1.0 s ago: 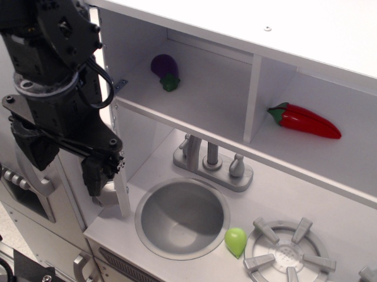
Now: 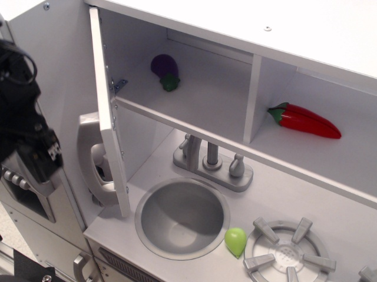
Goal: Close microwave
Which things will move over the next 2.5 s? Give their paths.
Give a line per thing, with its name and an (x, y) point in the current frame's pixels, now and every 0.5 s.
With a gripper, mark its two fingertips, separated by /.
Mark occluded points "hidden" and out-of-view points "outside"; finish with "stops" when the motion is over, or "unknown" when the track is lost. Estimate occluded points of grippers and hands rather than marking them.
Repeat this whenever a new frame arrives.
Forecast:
white microwave door with gray handle: (109, 109) (118, 106) (137, 101) (159, 92) (171, 82) (173, 78)
black robot gripper: (0, 157)/(43, 182) (31, 134)/(76, 149) (81, 124)/(131, 132) (122, 114)/(172, 122) (142, 102)/(190, 109) (152, 93)/(199, 98)

